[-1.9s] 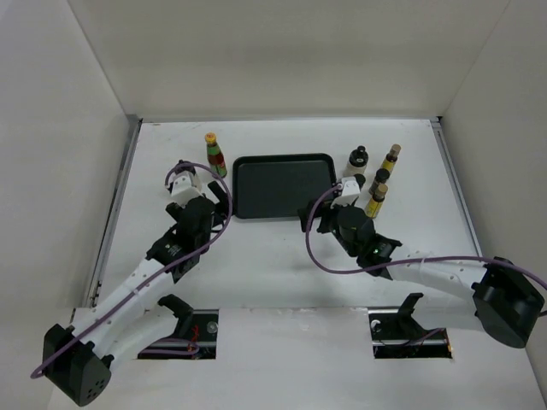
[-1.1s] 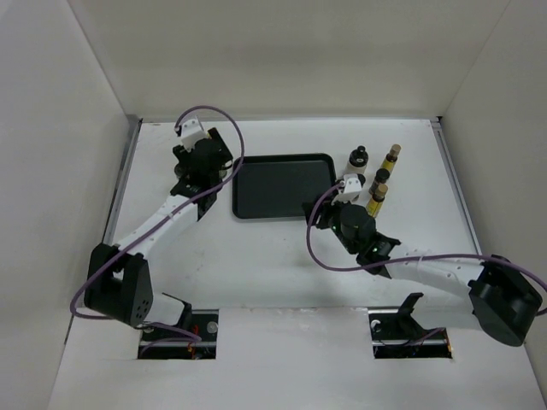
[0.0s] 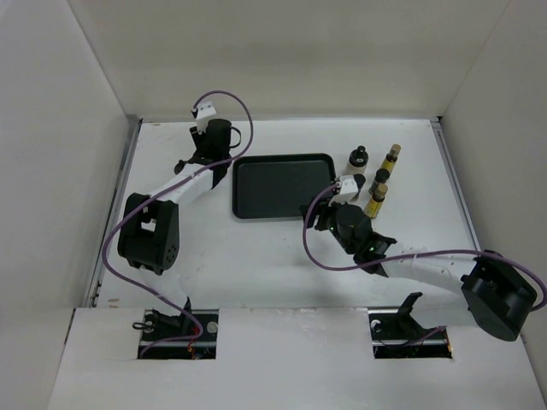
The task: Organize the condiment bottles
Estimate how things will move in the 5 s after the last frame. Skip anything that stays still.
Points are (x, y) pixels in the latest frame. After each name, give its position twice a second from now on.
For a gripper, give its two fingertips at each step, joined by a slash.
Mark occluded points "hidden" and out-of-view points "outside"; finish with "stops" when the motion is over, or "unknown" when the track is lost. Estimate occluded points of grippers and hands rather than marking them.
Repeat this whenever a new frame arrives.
robot's left gripper: (205, 144)/(214, 141) (210, 129)/(221, 126) (243, 133)/(253, 132) (247, 140)/(257, 139) (240, 144)/(258, 141) (214, 140)/(244, 130) (173, 183)/(196, 169) (175, 175)/(192, 164) (183, 190)/(200, 181) (213, 186)/(232, 181) (240, 191)/(259, 188)
robot's right gripper: (300, 206)/(319, 203) (301, 206)/(319, 203) (311, 200)/(329, 198) (311, 200)/(329, 198) (311, 199)/(330, 198) (310, 199)/(331, 198) (307, 201)/(332, 198) (303, 206)/(329, 203) (303, 206)/(328, 203) (303, 205)/(329, 202) (306, 202)/(331, 199)

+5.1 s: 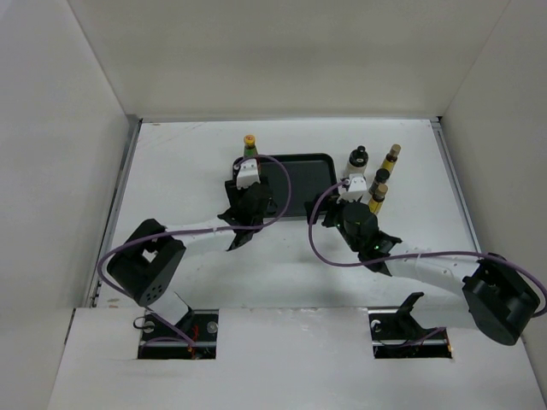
white bottle with black cap: (356, 163) (356, 163) (356, 163) (356, 163) (352, 160) (325, 146) (279, 168) stops
small yellow-label bottle: (376, 202) (376, 202) (376, 202) (376, 202) (376, 202) (376, 202) (376, 202) (376, 202) (376, 202) (374, 201) (352, 193)
robot's left gripper: (241, 191)/(260, 188) (225, 183)/(256, 175) (201, 214)/(226, 201) (206, 216)/(229, 203) (207, 217)/(230, 204) (208, 217)/(231, 204) (209, 217)/(232, 205) (210, 217)/(233, 205) stops
robot's right gripper: (306, 202)/(331, 199) (337, 173)/(361, 176) (353, 143)/(382, 150) (346, 146)/(372, 150) (350, 155)/(368, 158) (313, 137)/(332, 138) (270, 162)/(290, 160) (305, 150)/(333, 151) (381, 178)/(407, 189) (379, 188)/(388, 191) (351, 176)/(362, 178)

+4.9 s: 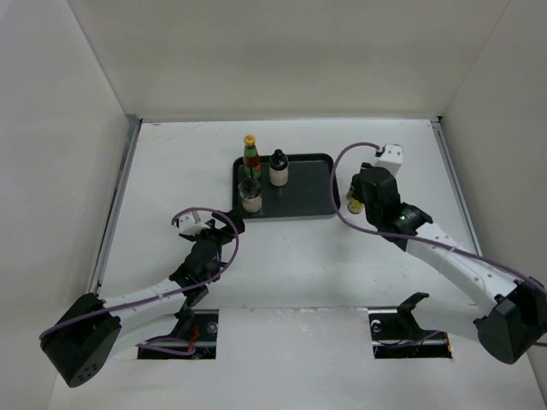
small yellow-label bottle: (358, 196) (302, 166) (306, 161) stops
brown spice jar with black lid: (356, 187) hidden (356, 187) (356, 187) (356, 187) (356, 187) hidden hidden (276, 191) stops
robot's right gripper: (360, 180)/(371, 181) (301, 153)/(311, 152) (304, 148)/(313, 148) (298, 147)/(322, 147) (344, 162)/(372, 168) (351, 179)/(366, 182) (332, 166)/(346, 167) (271, 177)/(284, 175) (266, 188)/(288, 184) (324, 159)/(351, 164) (377, 171)/(402, 180)

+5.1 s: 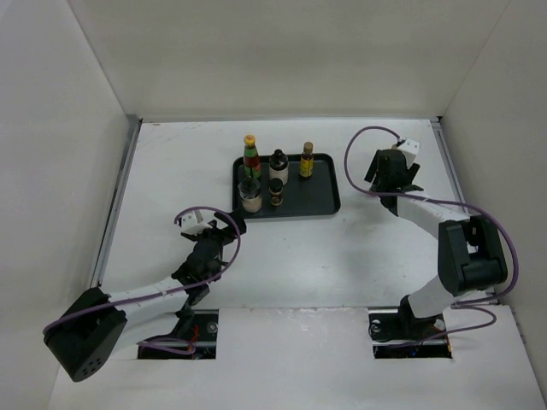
dark spice jar with black lid: (379, 182) hidden hidden (293, 195) stops
small yellow-label bottle: hidden hidden (389, 163) (389, 163) (389, 163) (389, 163) (389, 163) (348, 162) (321, 183) stops
robot's left gripper: (214, 219)/(239, 208) (215, 220)/(239, 209) (216, 220)/(240, 209) (216, 219)/(240, 209) (216, 219)/(240, 209) (216, 219)/(240, 208) (216, 220)/(241, 209) (216, 219)/(241, 209) (214, 218)/(238, 207) (215, 217)/(240, 206) (195, 220)/(219, 205)
robot's right gripper: (376, 172)/(398, 180) (369, 164)/(382, 168) (296, 178)/(309, 177) (286, 186)/(306, 184) (359, 147)/(386, 155) (385, 137)/(410, 146) (390, 149)/(399, 152) (349, 148)/(359, 149) (316, 173)/(326, 172) (313, 167)/(342, 167) (364, 181)/(389, 193)

